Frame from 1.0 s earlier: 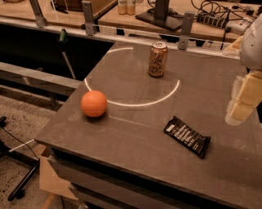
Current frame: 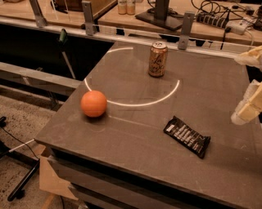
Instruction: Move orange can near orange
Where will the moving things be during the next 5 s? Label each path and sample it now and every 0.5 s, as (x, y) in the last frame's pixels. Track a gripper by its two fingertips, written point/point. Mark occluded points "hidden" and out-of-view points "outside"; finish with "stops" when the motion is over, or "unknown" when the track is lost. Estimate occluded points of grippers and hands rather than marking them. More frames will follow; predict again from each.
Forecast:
orange soda can: (158, 59) (158, 59) (158, 59) (158, 59) (158, 59) (157, 59) (155, 60) (153, 60) (149, 60) (145, 59) (144, 68)
white robot gripper with cream fingers: (236, 120)/(237, 59) (226, 109)/(238, 58) (217, 97)/(238, 58) (207, 89)/(235, 57) (189, 84)/(216, 53) (172, 79)/(196, 50) (159, 73)/(179, 49) (146, 67)/(161, 47) (140, 61)/(149, 50) (138, 59)/(146, 48) (138, 68)/(146, 56)

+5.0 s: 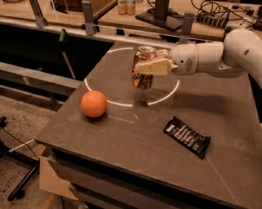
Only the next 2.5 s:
orange soda can: (144, 68) (136, 78) (127, 85) (122, 94) (120, 97) (120, 97)
white robot gripper with cream fingers: (138, 68)/(146, 56) (130, 81)/(138, 64) (121, 90)/(128, 70) (116, 100)/(122, 78) (120, 110)/(123, 75) (126, 116)/(126, 71)

